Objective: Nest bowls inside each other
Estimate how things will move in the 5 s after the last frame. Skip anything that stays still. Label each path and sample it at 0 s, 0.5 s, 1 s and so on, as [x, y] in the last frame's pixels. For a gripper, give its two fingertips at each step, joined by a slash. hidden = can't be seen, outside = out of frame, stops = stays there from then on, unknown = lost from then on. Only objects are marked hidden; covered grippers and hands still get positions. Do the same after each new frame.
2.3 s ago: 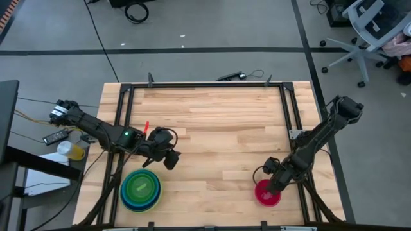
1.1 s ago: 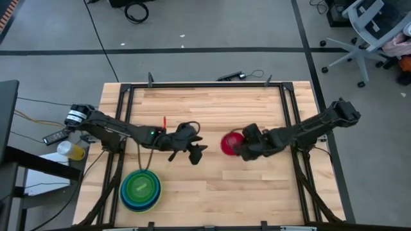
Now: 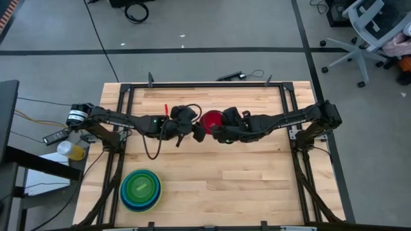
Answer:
small red bowl: [213, 123] [198, 126] [184, 130] [147, 166] [140, 187] stops
robot's left gripper: [197, 115]/[204, 120] [199, 115]/[200, 115] [181, 122]/[181, 122] [149, 156]/[149, 156] [141, 177]/[141, 178] [142, 180]/[142, 183] [138, 171]/[141, 181] [173, 131]/[174, 140] [167, 121]/[167, 121] [174, 135]/[174, 135] [171, 133]/[171, 133]
robot's right gripper: [222, 119]/[223, 118] [217, 120]/[219, 119] [221, 113]/[226, 108] [236, 105]/[242, 101] [234, 111]/[240, 106] [235, 110]/[240, 106] [231, 119]/[235, 114] [227, 116]/[226, 110] [256, 113]/[256, 113] [268, 123]/[268, 123] [269, 128]/[268, 127]

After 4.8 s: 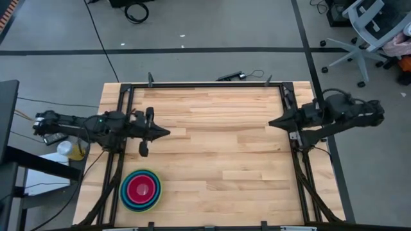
robot's left gripper: [170, 132]/[170, 132] [171, 132]/[171, 132] [164, 136]/[164, 136] [165, 138]/[165, 138] [165, 138]/[165, 138] [165, 138]/[165, 138] [166, 137]/[166, 137] [166, 138]/[166, 138] [162, 134]/[162, 134] [156, 130]/[156, 130] [156, 131]/[156, 131]
robot's right gripper: [268, 124]/[268, 124] [269, 131]/[269, 131] [273, 129]/[273, 129] [262, 135]/[262, 135] [261, 134]/[261, 134] [259, 136]/[259, 136] stops

